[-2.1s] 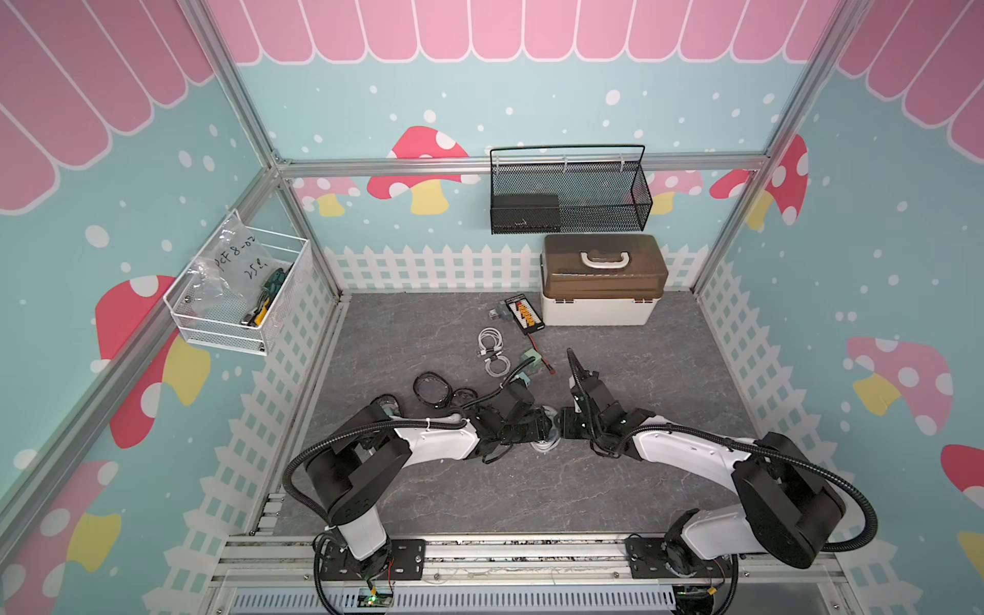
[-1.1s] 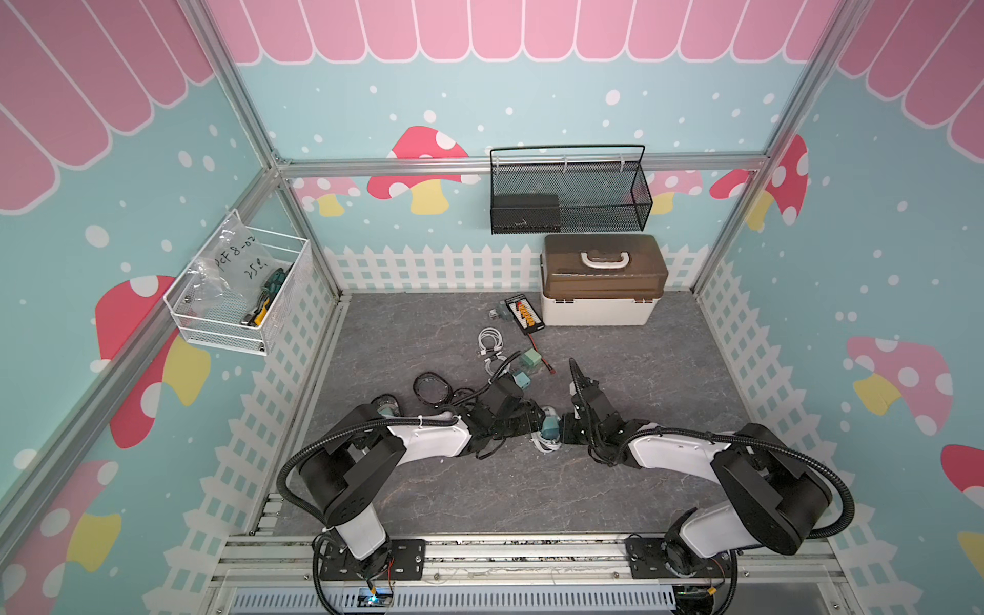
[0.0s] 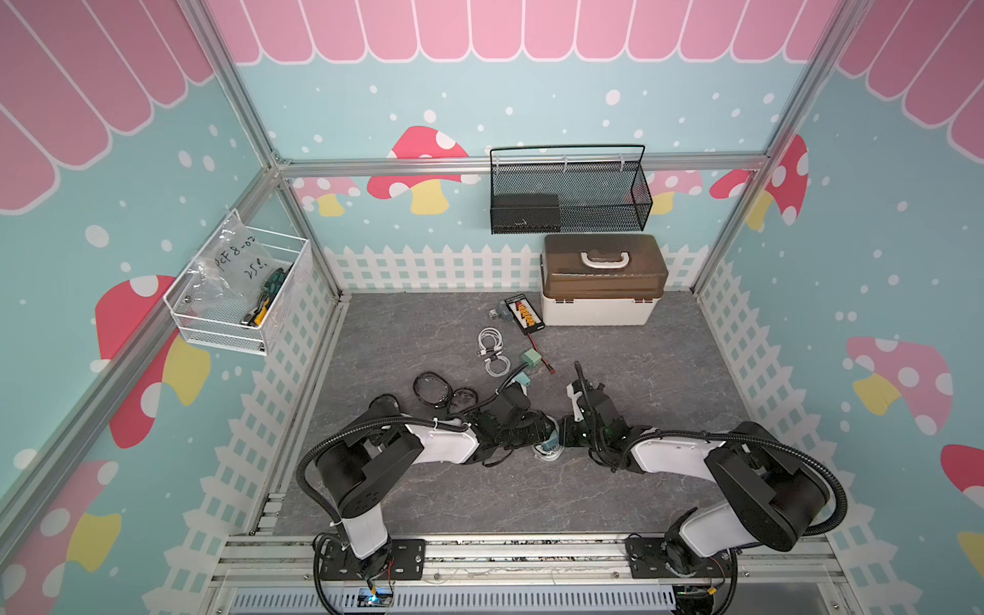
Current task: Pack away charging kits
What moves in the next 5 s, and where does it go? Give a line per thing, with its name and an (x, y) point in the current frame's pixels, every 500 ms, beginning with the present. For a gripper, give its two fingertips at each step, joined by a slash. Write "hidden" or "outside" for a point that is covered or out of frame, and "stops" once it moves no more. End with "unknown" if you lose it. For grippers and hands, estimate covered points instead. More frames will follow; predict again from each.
clear pouch with teal charger and white cable: (549, 438) (550, 440) (550, 440) (550, 440) (553, 440) (556, 440) (560, 440) (561, 440) (561, 438) (546, 411) (531, 383)
robot's left gripper: (535, 432)/(554, 426) (533, 434)/(554, 428) (514, 422)/(541, 414) (511, 427)/(538, 418) (527, 435)/(552, 427) (541, 435)/(564, 427) (551, 434)/(570, 425) (557, 432)/(570, 426) (559, 432)/(568, 427) (538, 402)/(547, 398) (513, 341)/(524, 344)
robot's right gripper: (555, 426)/(558, 426) (569, 417)/(584, 419) (556, 430)/(565, 430) (562, 429)/(563, 429) (567, 429)/(568, 429) (568, 429)/(568, 429) (568, 430)/(569, 430) (569, 429)/(570, 429) (569, 429)/(578, 430) (563, 400)/(583, 398) (513, 414)/(527, 400)

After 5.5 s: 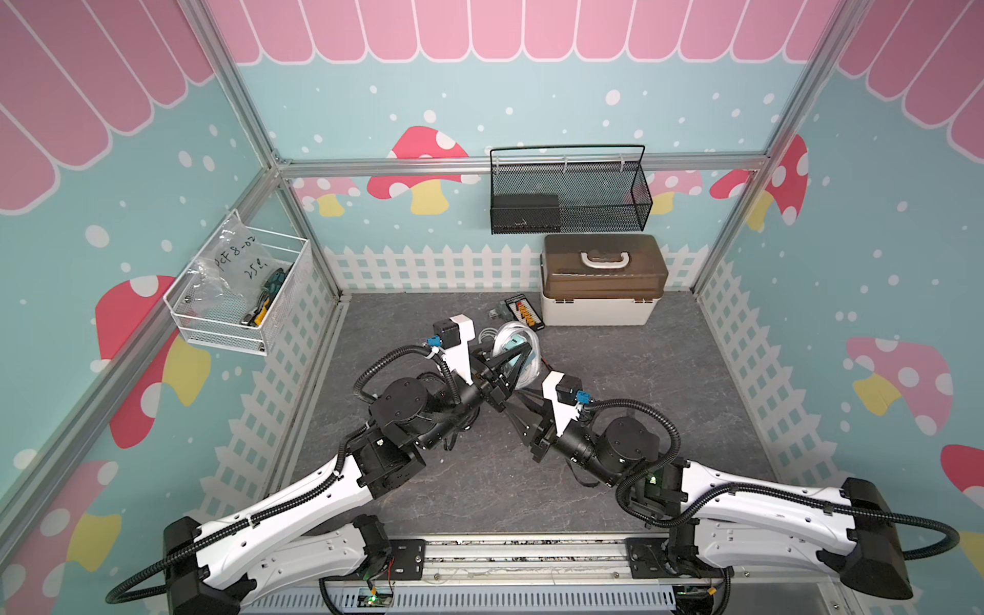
clear pouch with teal charger and white cable: (517, 355) (510, 347) (502, 340) (500, 341) (499, 348) (496, 360) (498, 374) (510, 379) (519, 380) (525, 364) (530, 346)
robot's left gripper: (517, 338)/(528, 345) (508, 330)/(520, 335) (501, 326)/(513, 329) (495, 326)/(507, 329) (492, 334)/(504, 336) (491, 346)/(501, 349) (500, 363)/(509, 368) (517, 370)/(527, 377) (525, 367)/(535, 374) (531, 348)/(551, 366) (536, 346)/(551, 362)
robot's right gripper: (500, 403)/(511, 391) (496, 392)/(505, 383) (487, 378)/(495, 371) (491, 372)/(492, 371) (508, 383)/(509, 383) (523, 377)/(524, 376) (523, 366)/(523, 365) (525, 357)/(525, 356) (529, 355)/(530, 354) (535, 342)/(536, 341) (550, 328)/(551, 328)

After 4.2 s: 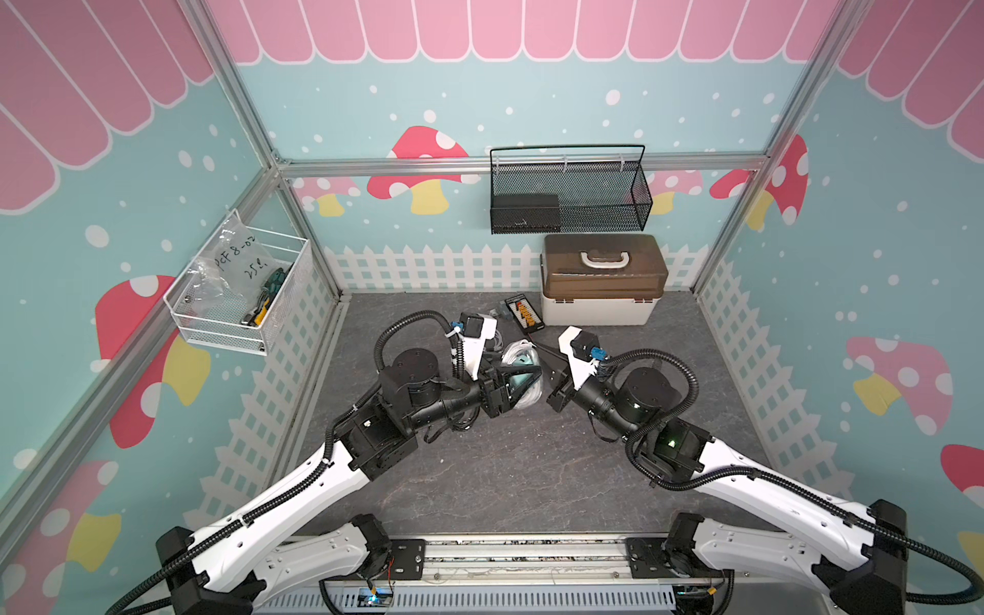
clear pouch with teal charger and white cable: (521, 375) (528, 357) (530, 339) (528, 331) (521, 334) (514, 337) (507, 345) (498, 363) (504, 374) (508, 380) (450, 368)
robot's left gripper: (526, 360)/(541, 371) (535, 344)/(553, 362) (533, 342)/(546, 359) (536, 335)/(547, 346) (530, 322)/(543, 330) (528, 324)/(535, 328) (517, 336)/(526, 341) (508, 359)/(517, 365) (512, 373)/(521, 379) (514, 382)/(524, 387) (472, 368)/(483, 369)
robot's right gripper: (530, 348)/(530, 348) (540, 337)/(541, 337) (553, 325)/(554, 324) (550, 320)/(551, 320) (548, 321)/(549, 320) (542, 324)/(542, 324) (535, 328)/(536, 327) (529, 342)/(530, 341) (526, 348)/(527, 347) (525, 355)/(526, 354) (512, 342)/(521, 322)

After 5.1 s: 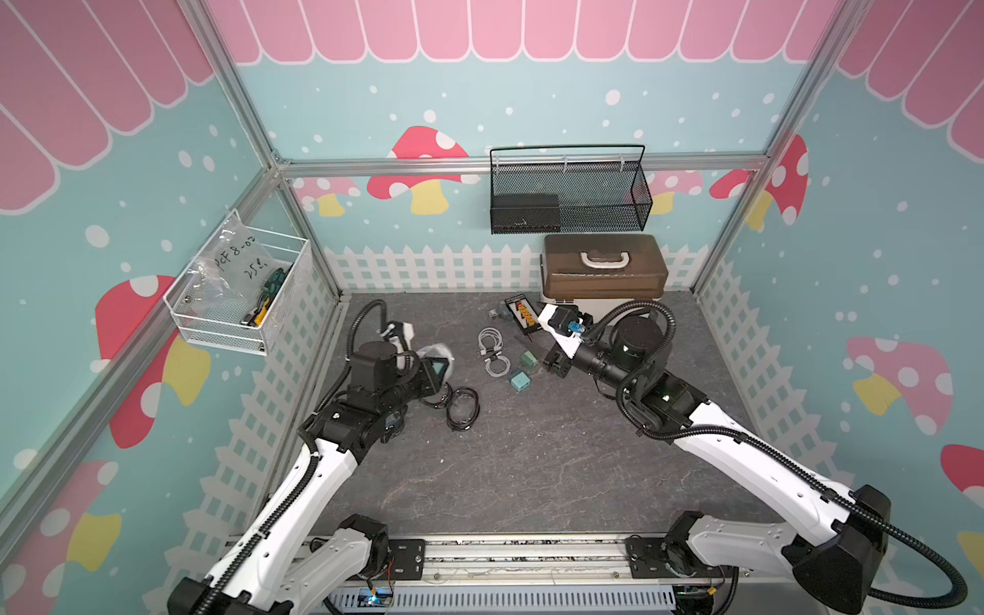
clear pouch with teal charger and white cable: (435, 364) (422, 372) (408, 379) (395, 386) hidden (395, 386) stops
robot's left gripper: (436, 365)/(447, 362) (394, 378)/(400, 370) (396, 382)/(405, 368) (370, 388)/(389, 359) (433, 389)/(464, 381) (467, 396)/(493, 400) (472, 403)/(487, 407) (470, 403)/(478, 405) (469, 399)/(470, 399) stops
robot's right gripper: (516, 336)/(534, 308) (512, 372)/(544, 357) (507, 361)/(542, 353) (529, 357)/(566, 355) (543, 368)/(575, 367) (564, 376)/(595, 378) (561, 375)/(591, 377) (559, 376)/(589, 378) (551, 376)/(577, 376) (505, 327)/(526, 325) (487, 343)/(505, 339)

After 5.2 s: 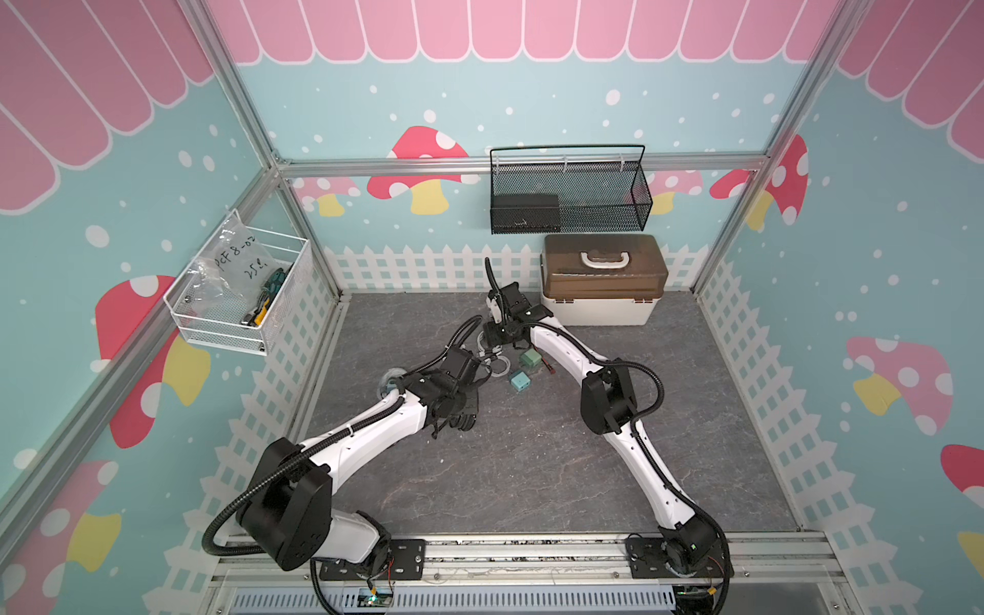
black-rimmed clear pouch: (461, 409) (461, 409) (463, 407) (524, 414) (557, 406) (563, 407) (561, 407) (560, 407) (555, 408) (547, 408) (543, 407)
coiled white cable: (490, 341) (490, 341) (517, 331) (592, 394) (590, 403) (586, 414) (584, 409) stops
robot's left gripper: (463, 398)/(463, 398) (463, 396)/(463, 396) (461, 395)/(461, 395) (517, 405)/(517, 405) (550, 400)/(550, 400) (552, 398)/(553, 398) (556, 402)/(556, 402) (559, 401)/(559, 401) (558, 404)/(558, 404) (535, 400)/(535, 400) (532, 402)/(532, 402)
robot's right gripper: (484, 338)/(500, 334) (492, 339)/(493, 339) (525, 331)/(526, 331) (600, 392)/(601, 393) (598, 404)/(598, 404) (585, 409)/(586, 409) (581, 400)/(582, 401) (581, 399)/(582, 399) (584, 401)/(585, 401) (591, 400)/(593, 401) (586, 397)/(608, 403)

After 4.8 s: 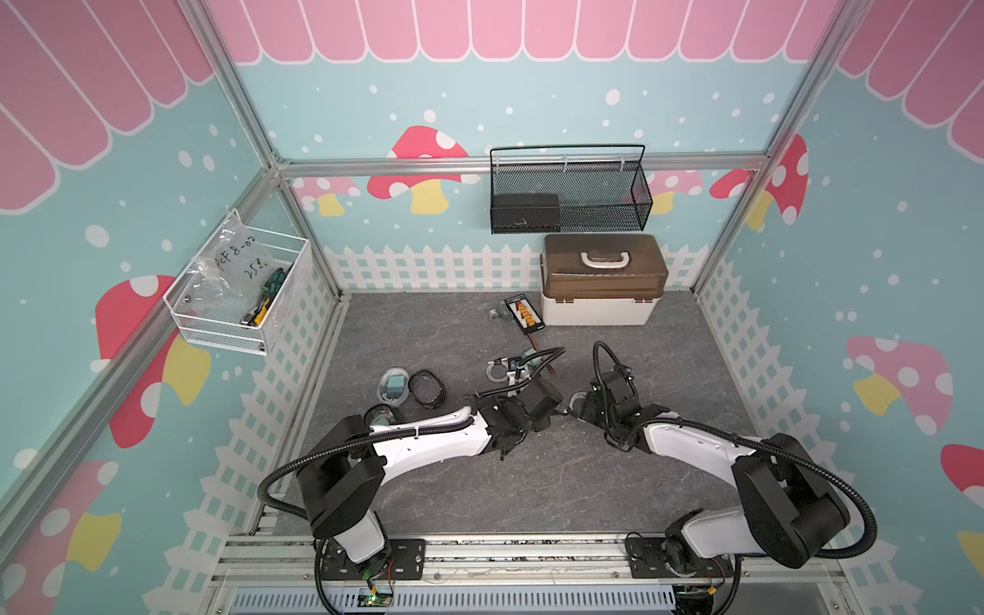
black-rimmed clear pouch: (543, 407) (543, 407) (542, 408) (542, 409) (541, 409) (541, 409) (543, 411) (548, 414) (553, 418) (556, 422) (558, 425)
robot's left gripper: (532, 402)/(532, 402) (532, 402)/(532, 402) (533, 402)/(533, 402) (534, 404)/(535, 404) (534, 402)/(534, 402) (534, 403)/(534, 403) (541, 403)/(542, 403) (545, 408)/(545, 408) (555, 412)/(555, 412) stops
robot's right gripper: (583, 404)/(604, 413) (579, 384)/(595, 383) (580, 400)/(588, 399) (590, 422)/(596, 424) (584, 419)/(599, 420) (582, 409)/(583, 409) (591, 420)/(592, 420) (576, 415)/(577, 415) (573, 417)/(574, 417) (574, 417)/(575, 417) (564, 403)/(579, 407)

